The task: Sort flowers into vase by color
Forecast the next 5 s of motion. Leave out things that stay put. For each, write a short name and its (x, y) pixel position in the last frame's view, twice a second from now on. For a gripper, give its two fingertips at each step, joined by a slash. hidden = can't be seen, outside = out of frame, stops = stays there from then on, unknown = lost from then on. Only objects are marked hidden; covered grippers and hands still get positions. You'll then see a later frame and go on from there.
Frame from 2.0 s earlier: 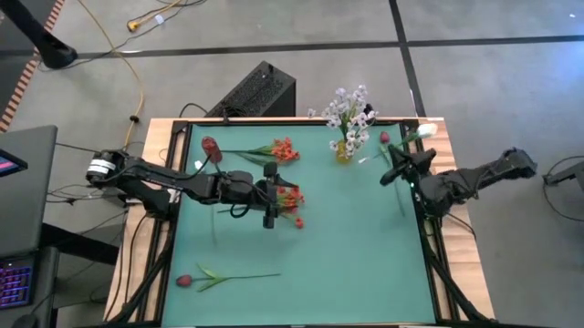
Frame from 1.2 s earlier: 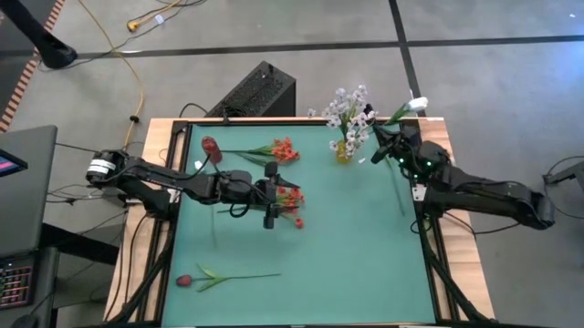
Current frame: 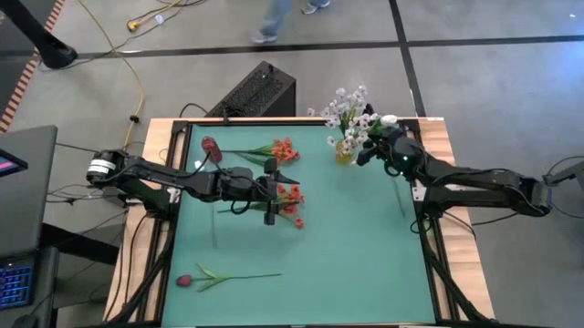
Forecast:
white tulip: (208, 199) (208, 199) (208, 199) (208, 199) (208, 199) (208, 199) (218, 195) (239, 192) (254, 202) (268, 212) (276, 216)
robot's left gripper: (299, 184)/(298, 202) (298, 185)/(297, 202) (276, 184)/(276, 201) (220, 191)/(229, 201) (208, 205)/(221, 209) (207, 204)/(217, 206) (214, 206)/(215, 206) (239, 189)/(239, 189) (269, 223)/(269, 223) stops
robot's right gripper: (357, 134)/(363, 130) (362, 141)/(376, 133) (365, 163)/(375, 152) (362, 190)/(369, 177) (360, 207)/(364, 190) (357, 228)/(362, 210) (350, 252)/(353, 233) (334, 250)/(337, 230) (292, 238)/(294, 217) (273, 238)/(272, 216) (272, 235)/(271, 214)

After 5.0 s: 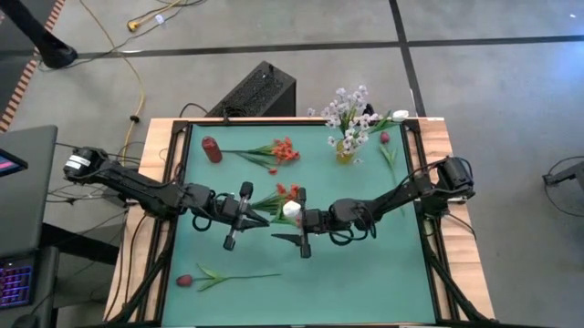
white tulip: (276, 216) (276, 207) (278, 200) (278, 201) (278, 203) (300, 192) (339, 173) (372, 154) (383, 138) (379, 131) (371, 123)
robot's left gripper: (269, 224)/(269, 224) (271, 216)/(271, 216) (275, 208)/(275, 208) (276, 206)/(276, 206) (276, 205)/(276, 205) (271, 196)/(273, 208) (266, 188)/(270, 203) stops
robot's right gripper: (272, 235)/(271, 214) (270, 223)/(271, 203) (270, 219)/(271, 199) (270, 213)/(271, 197) (270, 205)/(270, 204) (282, 212)/(282, 211) (348, 172)/(348, 172) (361, 147)/(362, 146) (370, 135)/(370, 134) (369, 132)/(370, 132) (357, 125)/(358, 125)

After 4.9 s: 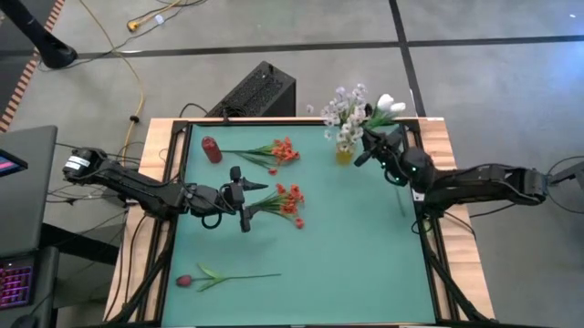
robot's left gripper: (268, 187)/(271, 202) (268, 187)/(271, 202) (269, 188)/(271, 203) (269, 189)/(272, 205) (269, 190)/(271, 205) (269, 190)/(271, 205) (269, 190)/(272, 205) (269, 190)/(272, 205) (266, 175)/(272, 189) (282, 170)/(286, 182) (294, 179)/(296, 192)
robot's right gripper: (359, 126)/(359, 126) (359, 121)/(360, 121) (357, 125)/(358, 124) (356, 129)/(357, 128) (353, 131)/(355, 130) (349, 141)/(357, 135) (359, 152)/(369, 144) (372, 180)/(382, 171) (370, 197)/(379, 189) (372, 204)/(380, 196) (371, 206)/(380, 199)

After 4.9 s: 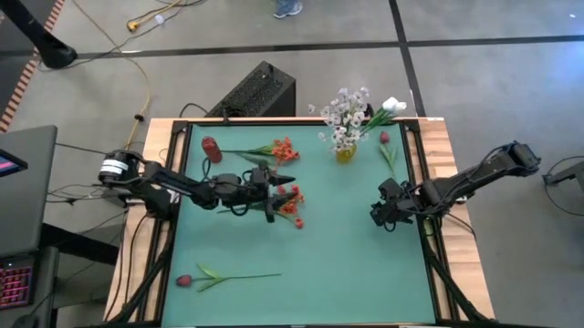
dark red tulip: (392, 169) (392, 169) (392, 169) (392, 169) (392, 169) (392, 169) (389, 172) (373, 186) (342, 204) (296, 209) (289, 206)
robot's left gripper: (295, 179)/(297, 192) (286, 186)/(286, 200) (274, 196)/(275, 210) (263, 192)/(263, 207) (264, 191)/(264, 207) (264, 191)/(264, 207) (264, 191)/(264, 206) (264, 193)/(264, 208) (265, 200)/(263, 215) (274, 204)/(272, 220) (290, 200)/(288, 215)
robot's right gripper: (371, 206)/(380, 199) (373, 204)/(384, 198) (375, 201)/(387, 196) (371, 199)/(383, 195) (383, 184)/(396, 180) (390, 181)/(401, 179) (393, 180)/(394, 180) (390, 193)/(390, 193) (353, 223)/(353, 223) (301, 218)/(301, 218) (286, 216)/(286, 215)

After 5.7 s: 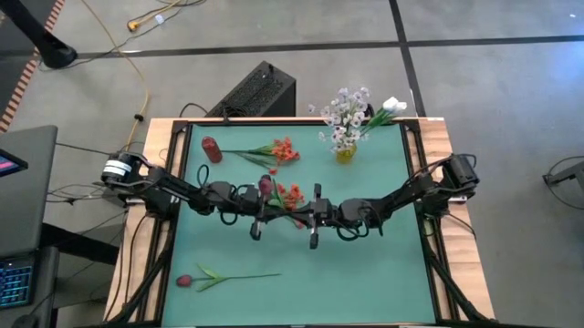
dark red tulip: (280, 202) (251, 174) (223, 146) (200, 122) (198, 118) (199, 125) (206, 132) stops
robot's left gripper: (291, 209)/(290, 211) (289, 205)/(289, 205) (250, 154)/(250, 154) (203, 120)/(203, 120) (201, 120)/(201, 120) (202, 125)/(202, 125) (202, 131)/(211, 135) (208, 168)/(214, 175) (228, 209)/(227, 218) (229, 233)/(225, 244) (227, 239)/(222, 250)
robot's right gripper: (286, 214)/(286, 213) (284, 216)/(285, 208) (289, 227)/(290, 210) (289, 228)/(290, 211) (289, 228)/(290, 211) (289, 226)/(290, 210) (289, 228)/(290, 212) (290, 233)/(291, 216) (287, 255)/(286, 239) (247, 274)/(248, 258) (235, 278)/(236, 262)

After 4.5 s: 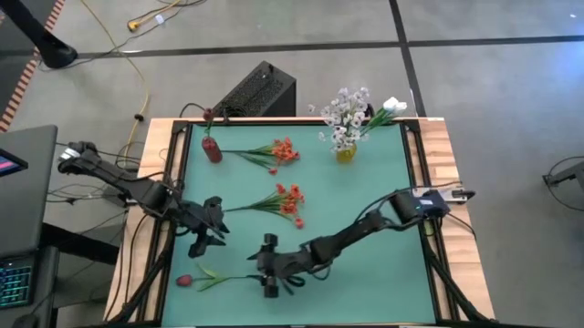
dark red tulip: (223, 279) (223, 279) (229, 273) (246, 260) (263, 247) (268, 231) (258, 216) (253, 208) (252, 206) (250, 208) (227, 176)
robot's left gripper: (229, 233)/(225, 244) (227, 239)/(222, 250) (226, 241)/(221, 252) (231, 231)/(227, 243) (240, 224)/(237, 236) (260, 214)/(259, 228) (266, 207)/(265, 221) (267, 203)/(266, 217) (268, 206)/(267, 211) (267, 209)/(267, 209) (261, 185)/(261, 185)
robot's right gripper: (247, 274)/(248, 258) (235, 278)/(236, 262) (247, 279)/(247, 276) (259, 284)/(259, 284) (290, 279)/(290, 279) (279, 236)/(279, 236) (273, 221)/(273, 221) (270, 211)/(270, 211) (269, 210)/(270, 210) (266, 213)/(267, 208) (270, 221)/(271, 203)

